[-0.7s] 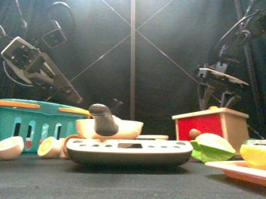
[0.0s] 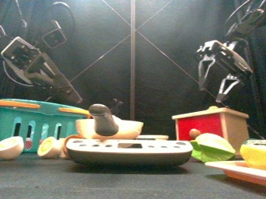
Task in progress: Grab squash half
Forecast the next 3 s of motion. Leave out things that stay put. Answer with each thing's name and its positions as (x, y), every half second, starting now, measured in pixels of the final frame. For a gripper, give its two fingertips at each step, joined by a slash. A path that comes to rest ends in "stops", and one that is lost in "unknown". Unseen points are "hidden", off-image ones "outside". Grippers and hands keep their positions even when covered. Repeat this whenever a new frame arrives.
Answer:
orange squash half: (258, 154) (258, 154) (258, 154) (258, 154) (258, 153) (258, 151) (259, 148)
right gripper: (202, 90)/(218, 102) (233, 58)/(242, 91) outside outside outside outside outside

